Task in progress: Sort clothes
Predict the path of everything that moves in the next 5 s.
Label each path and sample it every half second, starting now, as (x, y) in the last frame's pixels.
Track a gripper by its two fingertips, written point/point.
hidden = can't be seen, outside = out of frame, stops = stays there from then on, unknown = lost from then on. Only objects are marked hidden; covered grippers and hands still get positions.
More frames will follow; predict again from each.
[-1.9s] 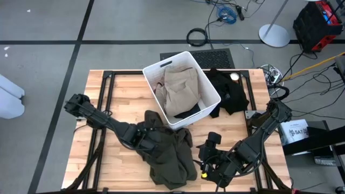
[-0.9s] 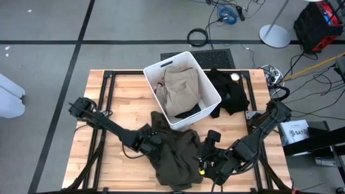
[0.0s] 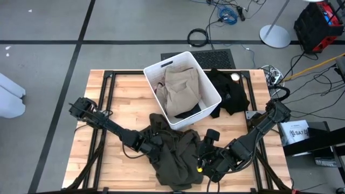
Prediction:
dark olive garment: (173, 153) (171, 153) (167, 150) (162, 149) (160, 149) (160, 148) (160, 147) (159, 147) (159, 147) (162, 149) (162, 151)
robot's left gripper: (156, 145)/(157, 147) (155, 145)/(155, 146) (156, 141)/(156, 143) (157, 140)/(157, 142) (147, 150)/(147, 151) (147, 137)/(148, 138) (148, 132)/(149, 138) (144, 119)/(146, 126) (148, 127)/(149, 133) (150, 132)/(150, 137) (150, 135)/(150, 135)

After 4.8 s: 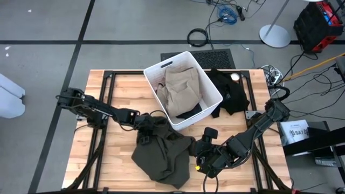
robot's left gripper: (150, 134)/(150, 134) (151, 134)/(151, 135) (148, 134)/(148, 134) (143, 132)/(143, 132) (151, 143)/(150, 144) (154, 140)/(154, 146) (154, 137)/(153, 145) (155, 135)/(155, 142) (154, 134)/(154, 142) (154, 132)/(154, 143) (150, 129)/(150, 141)

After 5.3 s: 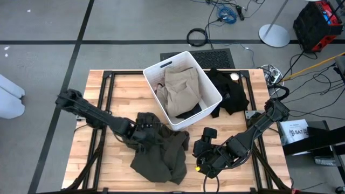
dark olive garment: (157, 149) (165, 152) (166, 152) (166, 152) (166, 152) (161, 152) (156, 146) (153, 118) (150, 89) (181, 67) (183, 89)
robot's left gripper: (149, 131)/(149, 143) (154, 133)/(154, 144) (155, 134)/(156, 144) (155, 139)/(156, 144) (155, 142)/(155, 143) (150, 144)/(150, 146) (150, 145)/(150, 147) (145, 126)/(144, 128) (142, 76)/(142, 78) (173, 51)/(174, 52) (169, 77)/(169, 78)
robot's right gripper: (193, 153)/(195, 142) (193, 154)/(195, 143) (193, 155)/(195, 143) (193, 156)/(195, 145) (193, 157)/(195, 146) (194, 157)/(195, 146) (195, 157)/(197, 146) (202, 164)/(203, 153) (205, 168)/(206, 157) (206, 168)/(207, 156) (209, 168)/(210, 156)

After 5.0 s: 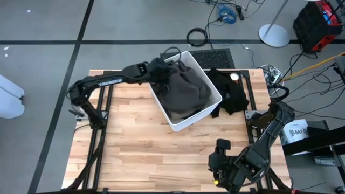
robot's left gripper: (169, 77)/(169, 78) (171, 89)/(171, 90) (164, 79)/(166, 87) (156, 66)/(161, 76) (154, 98)/(156, 109) (152, 106)/(156, 118) (146, 108)/(151, 120) (146, 108)/(150, 120) (146, 108)/(150, 120) (147, 110)/(151, 122) (145, 111)/(150, 122)
robot's right gripper: (209, 168)/(210, 156) (207, 160)/(209, 149) (206, 152)/(208, 141) (205, 151)/(207, 139) (205, 128)/(206, 123) (187, 107)/(187, 107) (162, 93)/(162, 93) (169, 82)/(169, 82) (166, 79)/(166, 79) (197, 72)/(197, 72) (221, 85)/(221, 85)

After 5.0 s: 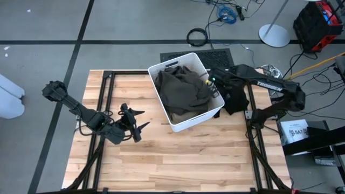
dark olive garment: (183, 90) (179, 91) (167, 91) (156, 90) (155, 89) (151, 87) (148, 85) stops
white plastic basket: (186, 92) (182, 93) (168, 93) (155, 91) (153, 91) (150, 89) (146, 88) stops
robot's left gripper: (145, 111)/(150, 122) (145, 111)/(150, 122) (145, 111)/(150, 122) (147, 111)/(151, 122) (151, 113)/(155, 124) (152, 115)/(155, 126) (152, 115)/(155, 126) (152, 115)/(155, 127) (153, 115)/(156, 127) (156, 114)/(159, 126) (157, 117)/(160, 129)
robot's right gripper: (221, 85)/(221, 85) (214, 98)/(214, 98) (197, 103)/(197, 103) (205, 99)/(205, 99) (190, 83)/(190, 83) (181, 77)/(181, 77) (176, 72)/(176, 72) (190, 74)/(190, 74) (220, 102)/(220, 101) (224, 97)/(231, 94) (223, 96)/(229, 93)

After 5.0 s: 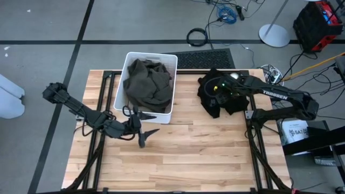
small black garment: (216, 100) (215, 100) (214, 100) (213, 103) (211, 121) (193, 132) (189, 147) stops
robot's left gripper: (157, 117)/(160, 129) (158, 120)/(159, 132) (158, 120)/(159, 132) (162, 128)/(161, 142) (168, 136)/(166, 151) (176, 134)/(173, 148) (187, 141)/(185, 153) (189, 142)/(186, 153) (191, 145)/(187, 156) (191, 145)/(187, 156) (190, 150)/(190, 150)
robot's right gripper: (223, 96)/(229, 93) (227, 98)/(232, 96) (225, 99)/(225, 99) (221, 94)/(221, 94) (218, 101)/(218, 101) (203, 142)/(203, 142) (193, 149)/(193, 149) (190, 149)/(190, 149) stops

